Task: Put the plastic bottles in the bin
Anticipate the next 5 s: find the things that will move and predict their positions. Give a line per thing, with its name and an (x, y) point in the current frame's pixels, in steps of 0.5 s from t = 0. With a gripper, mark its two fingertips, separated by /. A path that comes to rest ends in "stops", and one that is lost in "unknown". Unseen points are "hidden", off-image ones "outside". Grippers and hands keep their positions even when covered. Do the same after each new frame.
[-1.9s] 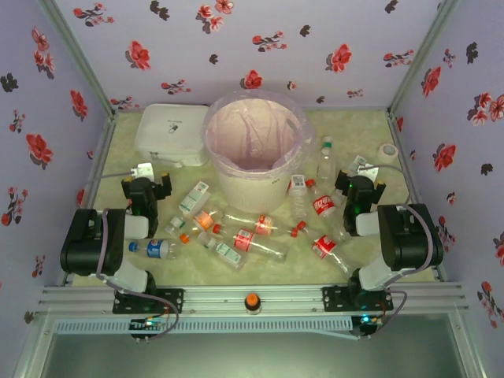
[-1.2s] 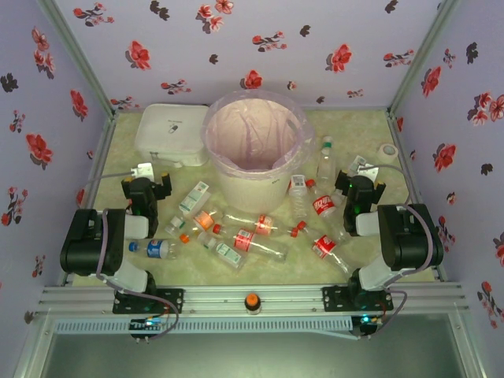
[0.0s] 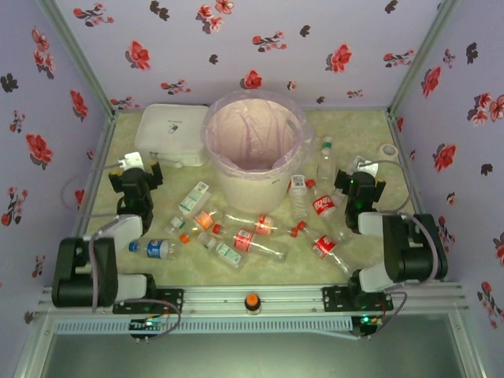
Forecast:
square clear bottle with white label: (349, 179) (349, 179) (350, 178) (351, 178) (358, 168) (373, 144) (349, 119) (279, 117) (256, 146) (255, 159) (255, 165)
robot's left gripper: (120, 171)/(149, 164) (79, 144)/(114, 129) (127, 152)/(158, 144) (134, 144)/(163, 135) (141, 155)/(168, 147) (141, 155)/(168, 147) (141, 155)/(168, 148) (149, 157)/(177, 153) stops
robot's right gripper: (347, 171)/(374, 179) (360, 156)/(390, 167) (345, 176)/(369, 186) (345, 172)/(367, 183) (349, 172)/(364, 180) (375, 150)/(387, 158) (351, 102)/(362, 109) (265, 108)/(278, 109) (248, 152)/(258, 148) (252, 181)/(265, 176) (244, 165)/(267, 156)

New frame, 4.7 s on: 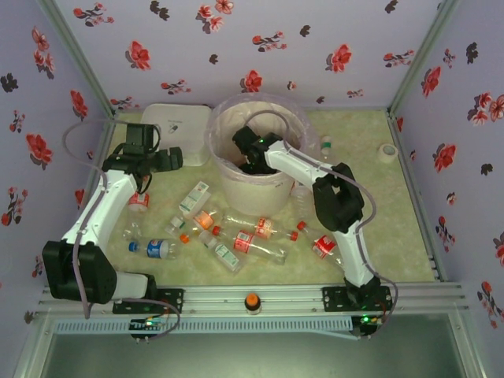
clear bottle with green neck band: (327, 164) (327, 164) (327, 164) (328, 164) (328, 164) (328, 163) (331, 158) (341, 137) (334, 105) (286, 121) (261, 148)
robot's right gripper: (248, 181)/(266, 173) (244, 147)/(271, 138) (290, 120)/(327, 112) (337, 143)/(371, 144) (325, 160)/(353, 163) (318, 166)/(340, 169) (323, 165)/(336, 166) (334, 145)/(347, 146) (342, 104)/(357, 106) (277, 131)/(291, 127) (262, 165)/(275, 159)

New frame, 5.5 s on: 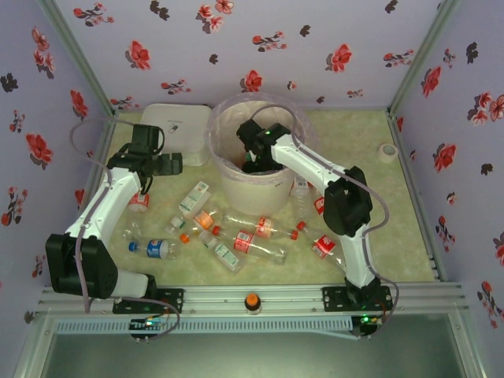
square clear bottle with white label: (190, 206) (190, 206) (190, 206) (190, 206) (188, 198) (186, 191) (183, 168) (179, 122) (252, 122) (256, 137) (259, 152)
robot's left gripper: (146, 163)/(175, 162) (148, 166)/(177, 166) (169, 176)/(197, 180) (175, 201)/(200, 204) (182, 203)/(200, 205) (183, 199)/(199, 201) (163, 165)/(180, 167) (168, 120)/(186, 123) (240, 119)/(255, 127) (249, 146)/(260, 154) (251, 167)/(262, 173)
robot's right gripper: (253, 182)/(272, 175) (248, 173)/(274, 164) (260, 140)/(292, 131) (326, 120)/(362, 120) (334, 150)/(367, 154) (331, 157)/(363, 161) (318, 148)/(345, 153) (302, 145)/(323, 153) stops

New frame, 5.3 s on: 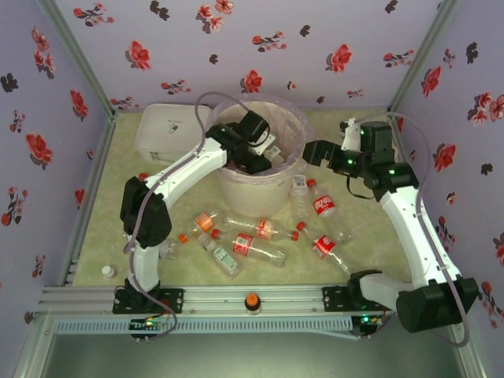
square clear bottle with white label: (261, 161) (252, 162) (239, 163) stops
cola bottle with red label: (328, 212) (328, 212) (328, 212) (328, 212) (328, 212) (332, 210) (333, 206) (334, 206) (340, 196) (347, 164) (309, 152)
robot's left gripper: (253, 165)/(263, 171) (250, 144)/(270, 157) (218, 119)/(248, 137) (146, 192)/(179, 195) (170, 221)/(197, 216) (176, 213)/(200, 207) (175, 203)/(199, 195) (177, 197)/(201, 190) (173, 194)/(198, 187) (156, 192)/(183, 183) (124, 201)/(152, 187)
robot's right gripper: (305, 151)/(327, 158) (337, 177)/(367, 184) (337, 185)/(368, 193) (333, 192)/(361, 200) (323, 208)/(349, 216) (322, 206)/(342, 213) (331, 186)/(351, 193) (324, 190)/(346, 195) (327, 191)/(341, 194) (355, 131)/(371, 136) (342, 57)/(357, 62)

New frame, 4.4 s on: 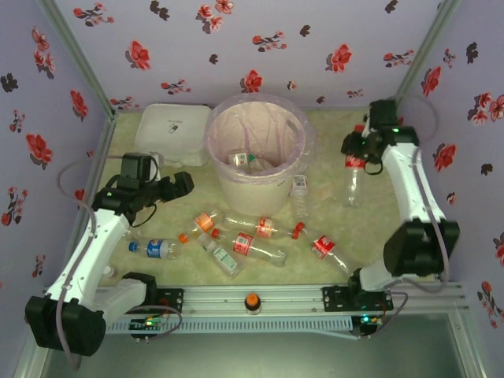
cola bottle with red label: (354, 166) (317, 154) (279, 143) (256, 144) (253, 161) (253, 165) stops
cola bottle with red label: (137, 207) (137, 207) (137, 207) (137, 207) (137, 207) (137, 207) (136, 207) (136, 207) (129, 192) (114, 160) (148, 111)
robot's left gripper: (163, 191)/(189, 182) (128, 198)/(157, 186) (118, 205)/(144, 188) (116, 208)/(141, 191) (115, 210)/(141, 193) (114, 204)/(140, 190) (119, 202)/(145, 189) (126, 199)/(142, 191) (121, 185)/(135, 178) (96, 151)/(109, 141) (123, 93)/(132, 85)
robot's right gripper: (347, 150)/(362, 155) (359, 65)/(374, 71) (260, 89)/(274, 88) (245, 145)/(258, 140) (240, 158)/(258, 151) (243, 138)/(269, 127) (271, 131)/(301, 121) (307, 144)/(338, 142) (326, 149)/(356, 154) (330, 151)/(357, 161) (342, 155)/(369, 169)

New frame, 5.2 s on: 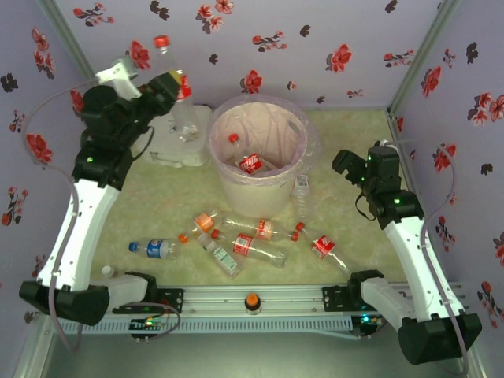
cola bottle with red label: (176, 90) (254, 119) (271, 143) (272, 153) stops
ribbed clear water bottle: (302, 193) (302, 193) (302, 193) (302, 193) (302, 193) (302, 193) (302, 193) (312, 191) (335, 180) (364, 143) (368, 95)
robot's left gripper: (164, 80)/(174, 74) (254, 101)/(265, 101) (263, 133)/(277, 134) (257, 120)/(282, 124) (232, 113)/(259, 118) (162, 162)/(190, 158) (162, 208)/(187, 198) (164, 205)/(188, 195) (166, 202)/(189, 191) (169, 204)/(192, 193) (170, 203)/(192, 192)
robot's right gripper: (344, 157)/(369, 172) (346, 156)/(372, 172) (342, 159)/(368, 174) (333, 170)/(360, 183) (313, 197)/(337, 202) (299, 170)/(318, 177) (293, 166)/(310, 172) (311, 166)/(318, 169) (343, 149)/(350, 152) (394, 99)/(404, 103) (411, 45)/(422, 50)

